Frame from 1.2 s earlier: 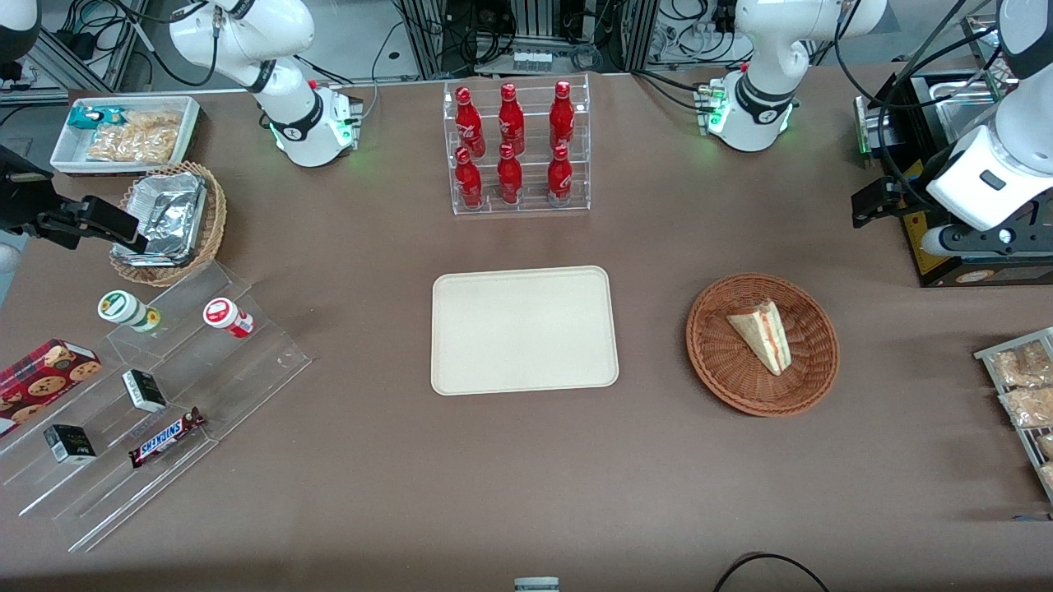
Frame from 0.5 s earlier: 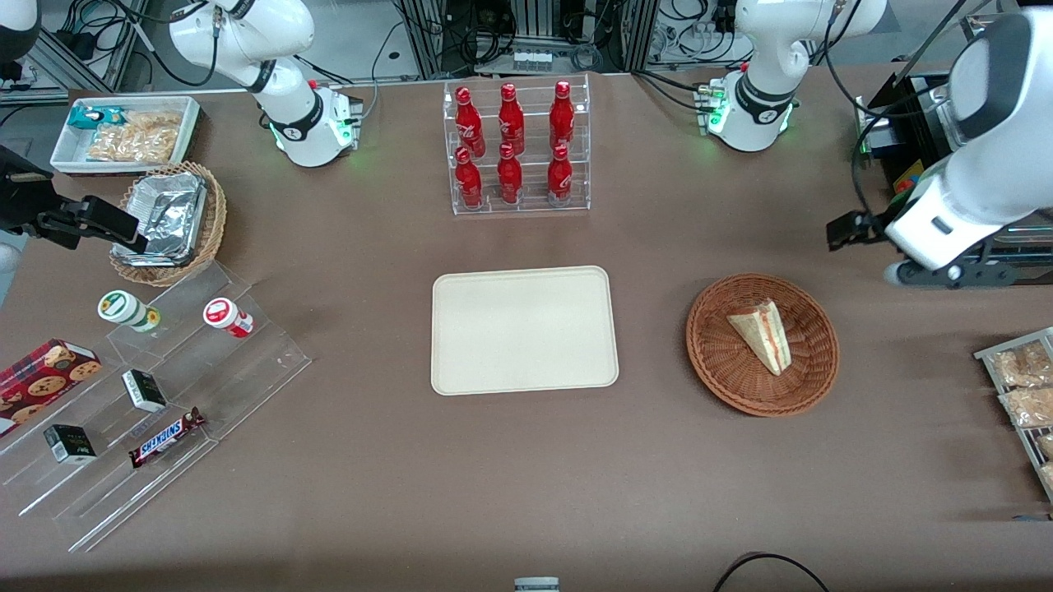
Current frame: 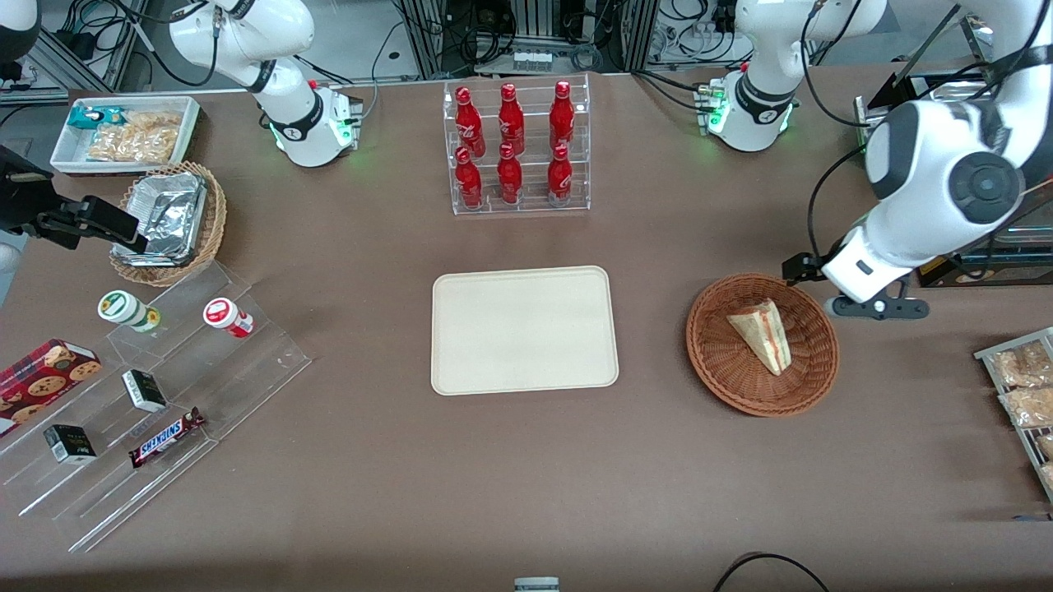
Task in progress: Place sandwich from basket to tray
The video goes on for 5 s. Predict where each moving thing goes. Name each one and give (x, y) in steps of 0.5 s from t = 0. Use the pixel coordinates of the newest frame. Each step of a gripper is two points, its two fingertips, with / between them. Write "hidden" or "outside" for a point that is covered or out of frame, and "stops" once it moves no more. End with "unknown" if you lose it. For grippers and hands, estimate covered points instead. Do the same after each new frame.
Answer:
triangular sandwich: (762, 334) (762, 334) (762, 334) (763, 335) (759, 333) (720, 326) (642, 326) (573, 330) (535, 329) (530, 329) (525, 329)
gripper: (793, 279)/(847, 281) (772, 297)/(818, 282) (761, 319)/(797, 293) (754, 328)/(784, 300) (760, 322)/(770, 313) (727, 303)/(734, 301) (648, 298)/(655, 296) (567, 301)/(574, 299) (530, 304)/(536, 302) (517, 310)/(535, 306) (518, 310)/(563, 298)

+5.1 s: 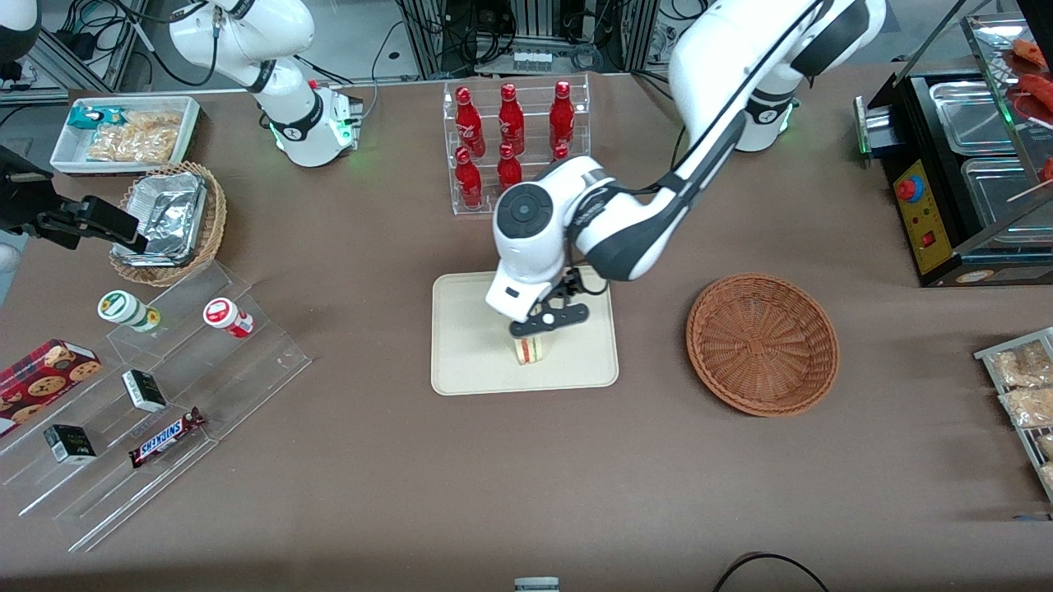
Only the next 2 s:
gripper: (524, 311)/(570, 298) (599, 326)/(648, 309) (686, 314)/(739, 301) (735, 269)/(793, 263) (817, 228)/(880, 230)

